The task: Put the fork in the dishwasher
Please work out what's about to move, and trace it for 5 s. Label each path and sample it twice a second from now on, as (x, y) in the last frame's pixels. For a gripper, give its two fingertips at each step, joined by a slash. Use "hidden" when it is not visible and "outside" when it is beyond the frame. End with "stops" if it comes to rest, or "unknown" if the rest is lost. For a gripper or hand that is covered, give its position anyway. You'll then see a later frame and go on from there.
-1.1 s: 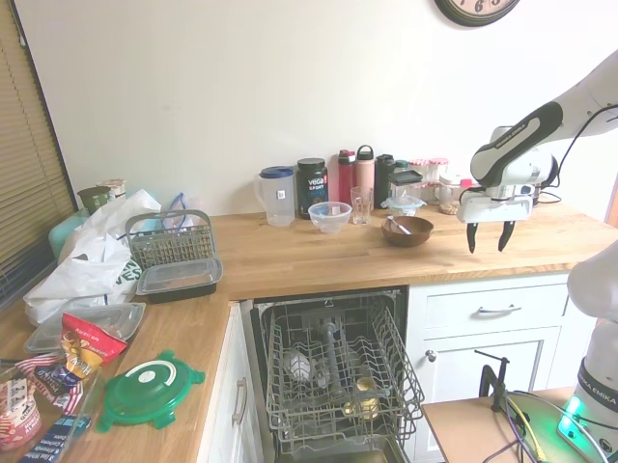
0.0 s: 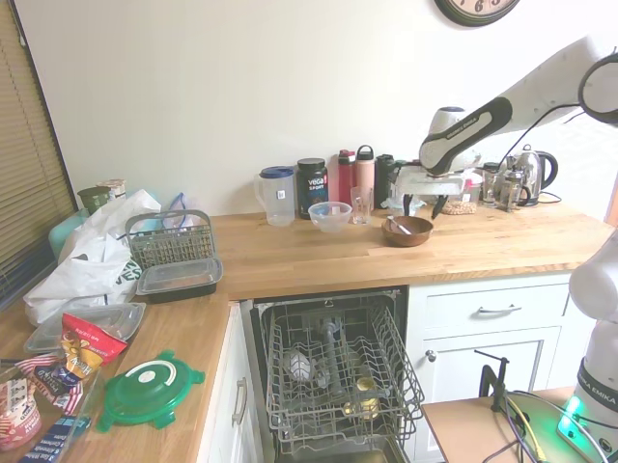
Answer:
silver fork: (399, 226) (399, 226) (399, 226) (399, 226) (401, 226) (404, 226) (403, 212) (392, 210) (376, 254) (359, 321) (351, 345)
gripper: (431, 220)/(406, 220) (424, 223)/(401, 223) (422, 224)/(399, 224) (412, 229)/(395, 230) (405, 232)/(398, 232) (402, 232)/(401, 232) (400, 211)/(400, 211) (388, 199)/(388, 199) (363, 251)/(363, 252) (355, 317)/(354, 318) (343, 341)/(342, 342)

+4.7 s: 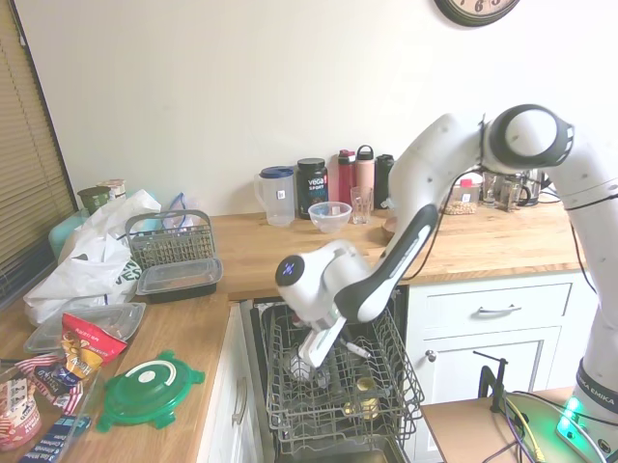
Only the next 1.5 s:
silver fork: (353, 347) (348, 344) (352, 359) (356, 375)

